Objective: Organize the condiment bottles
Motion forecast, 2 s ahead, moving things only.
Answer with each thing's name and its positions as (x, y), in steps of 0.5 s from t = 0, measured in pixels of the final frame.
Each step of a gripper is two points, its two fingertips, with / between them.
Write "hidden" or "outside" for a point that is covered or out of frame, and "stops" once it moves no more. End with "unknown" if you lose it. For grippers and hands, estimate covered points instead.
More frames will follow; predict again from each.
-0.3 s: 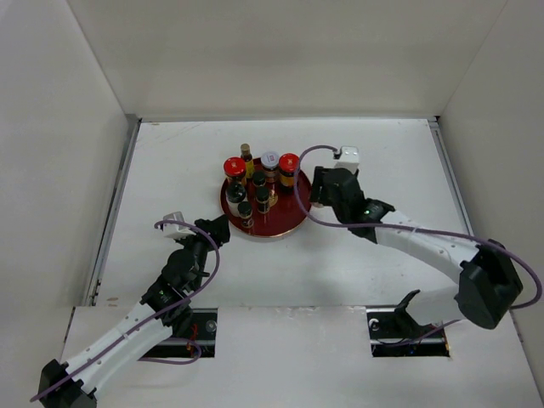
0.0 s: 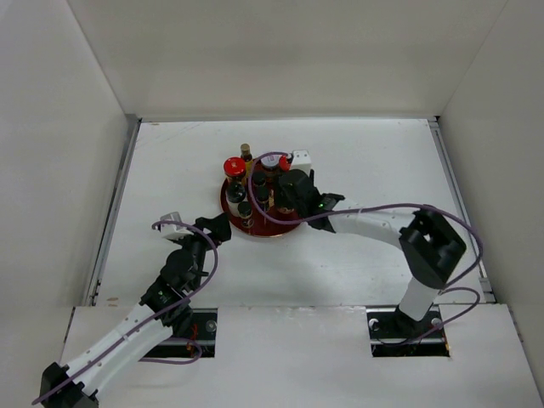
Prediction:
robot's right gripper: (277, 192)/(297, 190) (269, 195)/(293, 191) (288, 178)/(318, 178) (338, 197)/(367, 203) (346, 193)/(374, 201)

